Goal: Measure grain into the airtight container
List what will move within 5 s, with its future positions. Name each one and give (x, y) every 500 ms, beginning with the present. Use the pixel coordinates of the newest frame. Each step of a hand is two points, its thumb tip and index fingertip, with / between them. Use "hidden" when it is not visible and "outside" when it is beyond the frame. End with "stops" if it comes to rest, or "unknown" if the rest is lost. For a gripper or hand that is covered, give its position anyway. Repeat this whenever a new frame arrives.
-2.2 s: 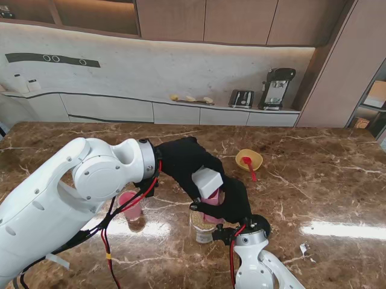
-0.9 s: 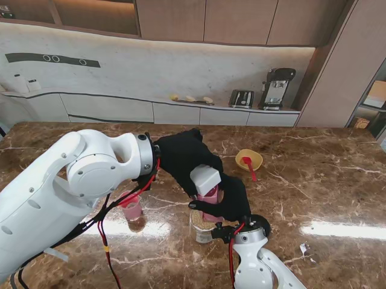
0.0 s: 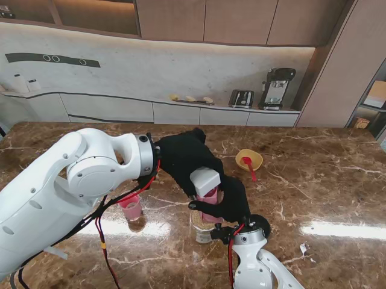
left hand: (194, 199)/(223, 176) (195, 200)/(224, 177) (196, 200)/(224, 177) (197, 200)/(224, 177) (197, 200)/(225, 177) (197, 200)/(225, 177) (197, 202)/(227, 178) (197, 202)/(227, 178) (196, 199)/(227, 177) (198, 196)/(228, 175) (195, 200)/(228, 169)

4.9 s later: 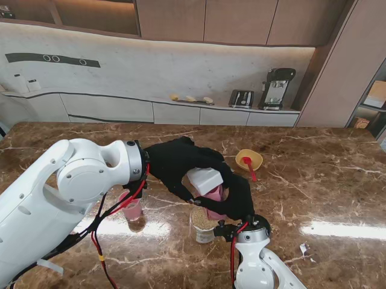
left hand: (193, 202)/(230, 170) (204, 194)/(219, 160) (204, 193)/(222, 158) (194, 199)/(225, 158) (195, 202)/(223, 161) (195, 197)/(216, 164) (198, 194)/(211, 164) (195, 190)/(213, 166) (198, 187)/(214, 154) (202, 186)/(214, 147) (205, 185)/(215, 146)

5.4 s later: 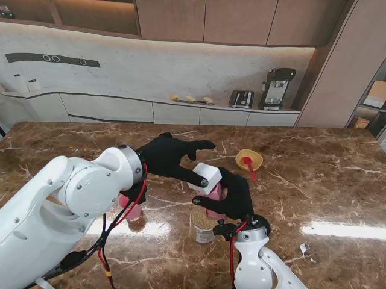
left hand: (207, 184)/(215, 146) (202, 187)/(226, 153) (197, 192)/(223, 152) (195, 188)/(228, 158) (193, 185)/(232, 161) (193, 185)/(232, 160) (199, 184)/(225, 153) (210, 185)/(217, 144) (208, 187)/(222, 147) (201, 184)/(230, 149) (205, 193)/(234, 154)

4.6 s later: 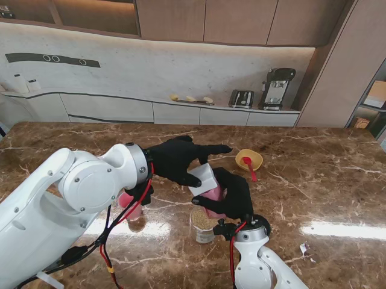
left hand: (201, 184)/(232, 149) (206, 196)/(234, 155) (195, 190)/(227, 157) (197, 188)/(233, 161) (198, 187)/(234, 164) (202, 190)/(230, 159) (206, 192)/(226, 154) (203, 192)/(229, 153) (203, 191)/(238, 158) (202, 190)/(240, 164) (202, 189)/(234, 157)

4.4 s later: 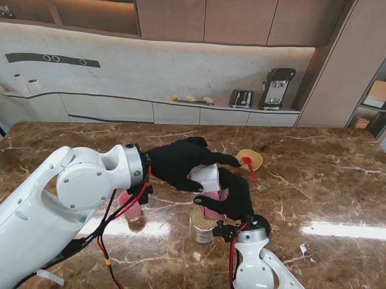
white square lid: (205, 178) (205, 178) (206, 178) (212, 175) (235, 164) (258, 155) (275, 153) (281, 156) (283, 160) stops
pink square container: (212, 200) (211, 200) (211, 200) (215, 198) (235, 187) (256, 177) (271, 172) (275, 173) stops
left hand: (202, 190)/(241, 165) (202, 189)/(235, 158) (202, 188)/(230, 150) (198, 187)/(218, 144) (183, 188)/(196, 144) (170, 192)/(182, 147) (163, 195)/(174, 151) (164, 197)/(174, 155) (164, 199)/(174, 157) stops
right hand: (194, 200)/(213, 169) (193, 200)/(214, 169) (193, 200)/(214, 169) (199, 196)/(219, 166) (222, 182)/(242, 158) (244, 171)/(265, 153) (260, 164)/(281, 151) (265, 166)/(287, 154) (268, 169)/(289, 157) (270, 174)/(293, 157) (276, 179)/(299, 155)

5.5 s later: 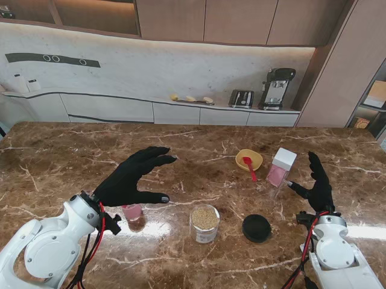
clear jar of grain: (204, 223) (204, 223) (204, 223) (204, 223) (204, 223) (205, 223) (206, 221) (209, 220) stops
left hand: (169, 199)/(177, 158) (192, 212)/(200, 170) (202, 217)/(204, 175) (196, 231)/(195, 187) (195, 237)/(196, 194) (198, 238)/(199, 196) (204, 237)/(207, 196) (209, 236)/(213, 196) (211, 234)/(215, 198) stops
right hand: (288, 183)/(309, 152) (283, 200)/(293, 165) (261, 216)/(265, 179) (250, 227)/(253, 189) (248, 230)/(250, 192) (246, 232)/(247, 195) (245, 233)/(245, 196) (245, 234)/(244, 197) (253, 244)/(251, 206) (254, 249)/(248, 211) (253, 247)/(243, 212)

